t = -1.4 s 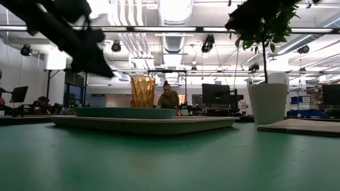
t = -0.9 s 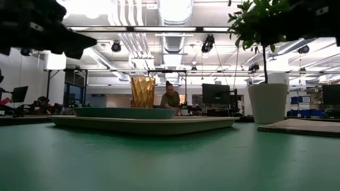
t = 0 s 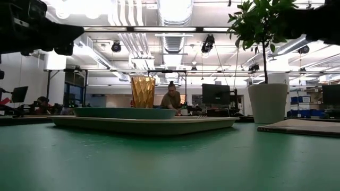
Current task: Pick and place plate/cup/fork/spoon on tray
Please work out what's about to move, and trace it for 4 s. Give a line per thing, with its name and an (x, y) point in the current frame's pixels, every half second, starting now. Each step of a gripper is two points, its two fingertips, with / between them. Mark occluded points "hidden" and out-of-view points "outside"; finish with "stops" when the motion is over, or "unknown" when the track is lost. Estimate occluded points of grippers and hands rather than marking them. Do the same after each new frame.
robot's left gripper: (82, 33)/(82, 33) (85, 44)/(85, 44) (86, 53)/(86, 53) (87, 61)/(87, 61) (87, 67)/(87, 67) (87, 71)/(87, 71) (87, 75)/(87, 75) (87, 79)/(87, 79) (87, 81)/(87, 81)
robot's right gripper: (279, 16)/(278, 16) (279, 23)/(277, 23) (278, 25)/(277, 26) stops

